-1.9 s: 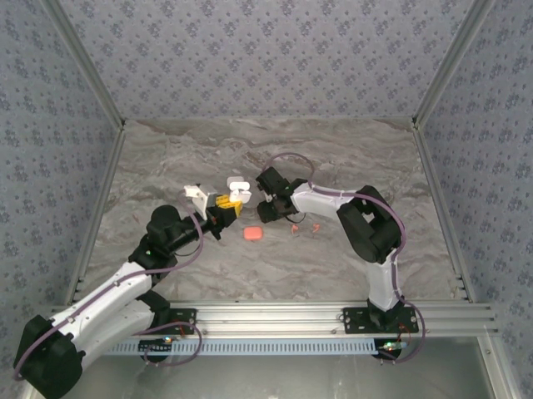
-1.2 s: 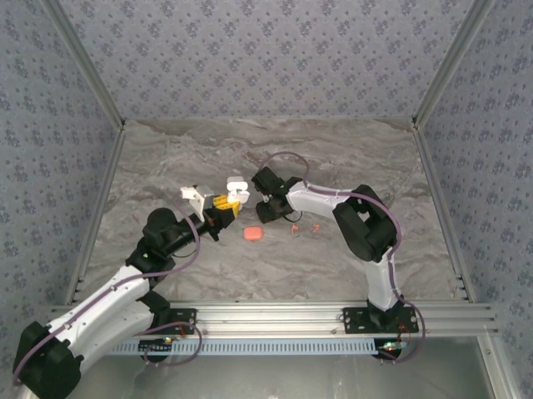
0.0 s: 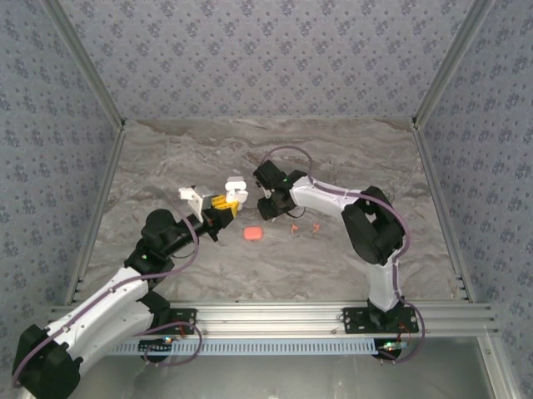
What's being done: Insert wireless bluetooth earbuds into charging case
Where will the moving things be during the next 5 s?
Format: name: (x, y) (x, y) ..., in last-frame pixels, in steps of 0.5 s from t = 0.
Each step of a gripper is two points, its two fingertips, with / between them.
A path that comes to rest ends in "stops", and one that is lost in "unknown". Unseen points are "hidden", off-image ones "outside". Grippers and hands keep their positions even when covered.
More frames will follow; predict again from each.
white charging case: (236, 192) (236, 192) (236, 192) (245, 194) (259, 191) (263, 192) (264, 193) (266, 195) (266, 194) (266, 192) (266, 188)
white earbud: (274, 219) hidden hidden hidden (271, 181) (265, 190) (266, 192) (267, 195) (269, 195) (270, 193) (270, 188)
robot's left gripper: (233, 199)/(236, 201) (232, 199)/(235, 201) (232, 199)/(235, 201) (241, 199)/(243, 202) (258, 198)/(260, 202) (260, 198)/(262, 201) (261, 198)/(263, 201) (263, 200)/(265, 203) (263, 199)/(265, 202) stops
robot's right gripper: (265, 212)/(276, 206) (268, 215)/(275, 212) (271, 211)/(277, 209) (281, 173)/(286, 170) (271, 178)/(275, 172) (268, 183)/(273, 177) (268, 186)/(273, 180) (268, 192)/(273, 184) (270, 191)/(276, 183) (271, 189)/(280, 179) (273, 180)/(286, 166)

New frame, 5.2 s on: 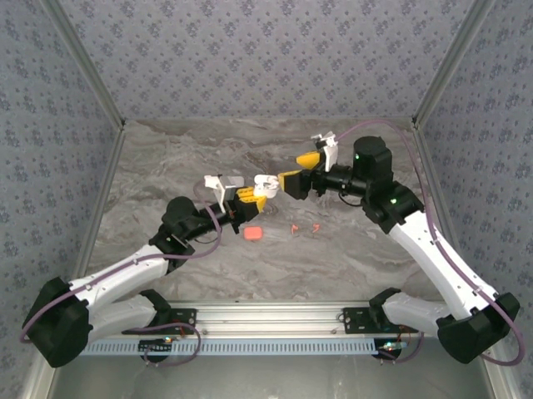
white charging case: (266, 186) (263, 161) (265, 156) (266, 154) (266, 152) (267, 150) (268, 150) (268, 150) (268, 150) (268, 150) (271, 154)
white earbud: (270, 186) (268, 161) (270, 156) (272, 154) (272, 152) (272, 150) (272, 150) (272, 150) (272, 150) (272, 150) (278, 153)
robot's left gripper: (262, 192)/(265, 195) (259, 168)/(261, 173) (262, 160)/(265, 164) (262, 160)/(265, 164) (261, 158)/(264, 163) (263, 156)/(266, 161) (264, 157)/(267, 161) stops
robot's right gripper: (279, 176)/(296, 160) (286, 163)/(302, 149) (285, 151)/(300, 136) (280, 148)/(295, 135) (282, 143)/(299, 133) (281, 144)/(298, 142) (276, 146)/(290, 145) (274, 146)/(285, 145) (272, 145)/(280, 144) (273, 145)/(278, 145) (282, 143)/(287, 141)

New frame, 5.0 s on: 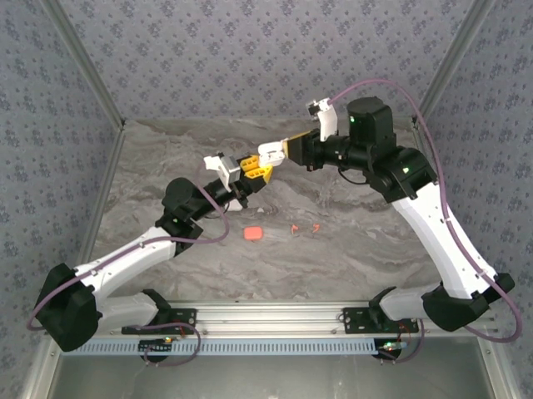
white charging case: (272, 154) (270, 156) (269, 158) (269, 159) (269, 159) (269, 159) (268, 159) (268, 161) (269, 162) (271, 164) (273, 168)
robot's left gripper: (267, 160)/(270, 164) (266, 165)/(269, 169) (266, 165)/(268, 168) (267, 166)/(269, 169) (267, 165)/(268, 169) (267, 165)/(268, 168) (267, 166)/(268, 169) (266, 166)/(268, 170) (266, 170)/(268, 173) (268, 172)/(270, 175) (270, 173)/(272, 177)
robot's right gripper: (283, 143)/(288, 141) (287, 148)/(290, 143) (283, 150)/(286, 145) (281, 148)/(284, 143) (280, 152)/(282, 147) (278, 151)/(280, 146) (278, 156)/(280, 150) (278, 160)/(281, 151) (289, 154)/(302, 132) (270, 167)/(279, 150) (272, 175)/(279, 154)

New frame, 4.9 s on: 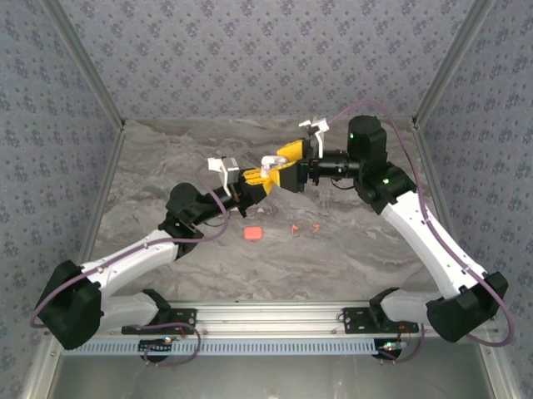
white charging case: (272, 166) (266, 181) (247, 208) (241, 217) (235, 226) (232, 232) stops
coral charging case: (253, 233) (253, 233) (253, 233) (253, 233) (253, 233) (253, 233) (253, 233) (254, 231) (258, 221) (262, 211) (266, 204)
robot's left gripper: (270, 173)/(272, 176) (271, 176)/(273, 179) (246, 210)/(249, 211) (217, 229)/(220, 229) (225, 239)/(228, 238) (228, 235)/(233, 233) (215, 236)/(230, 230) (189, 205)/(209, 197) (183, 208)/(204, 198) (185, 208)/(205, 199) (228, 193)/(241, 194)
robot's right gripper: (269, 173)/(277, 154) (281, 167)/(298, 148) (290, 164)/(315, 153) (287, 172)/(311, 164) (285, 173)/(310, 165) (284, 175)/(309, 167) (281, 188)/(304, 173) (260, 242)/(263, 213) (254, 241)/(254, 223) (256, 236)/(256, 226) (268, 205)/(270, 192)

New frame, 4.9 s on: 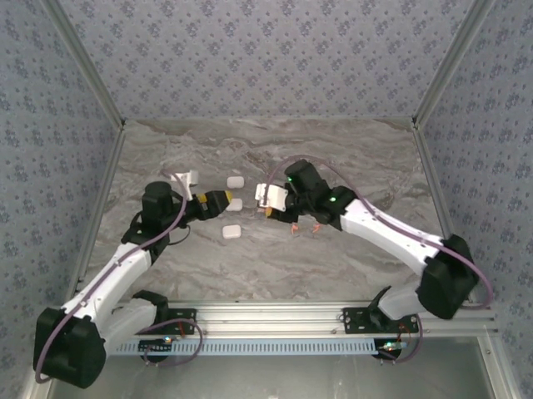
coral charging case: (266, 204) hidden hidden (271, 188) (274, 186) (278, 185) (280, 185) (271, 185) (263, 184) (259, 184) (257, 184)
robot's left gripper: (215, 196)/(230, 194) (258, 194)/(267, 199) (268, 196)/(270, 198) (269, 191)/(271, 193) (275, 189)/(277, 193) (277, 190)/(279, 194) (278, 190)/(280, 194) (268, 190)/(270, 194) (258, 189)/(261, 193) stops
robot's right gripper: (266, 209)/(268, 197) (268, 202)/(270, 189) (268, 201)/(271, 188) (282, 200)/(292, 173) (286, 195)/(304, 166) (286, 187)/(305, 163) (287, 173)/(307, 151) (306, 171)/(330, 154) (295, 214)/(310, 208) (284, 224)/(297, 219) (284, 225)/(293, 221)

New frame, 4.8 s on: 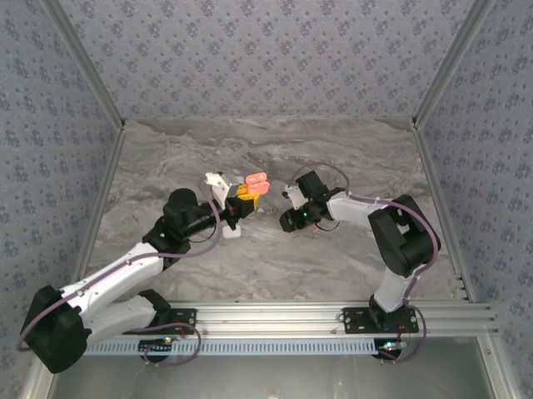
coral charging case: (257, 184) (257, 184) (257, 184) (261, 188) (270, 190) (275, 195) (274, 195) (274, 195) (271, 194) (267, 190) (262, 185)
coral earbud: (294, 229) hidden hidden (293, 207) (283, 190) (270, 190) hidden hidden hidden hidden (266, 187)
robot's left gripper: (255, 189)/(258, 193) (254, 189)/(258, 193) (254, 189)/(258, 193) (258, 193)/(261, 197) (267, 195)/(270, 199) (272, 199)/(274, 203) (272, 199)/(274, 203) (272, 199)/(274, 203) (270, 198)/(272, 202) (262, 194)/(265, 198) (260, 190)/(262, 195)
robot's right gripper: (282, 224)/(292, 220) (287, 227)/(294, 224) (291, 228)/(294, 227) (293, 207)/(296, 205) (284, 185)/(287, 182) (270, 182)/(272, 179) (270, 185)/(273, 182) (268, 191)/(270, 188) (268, 190)/(282, 176) (309, 184)/(327, 181) (309, 221)/(323, 221)

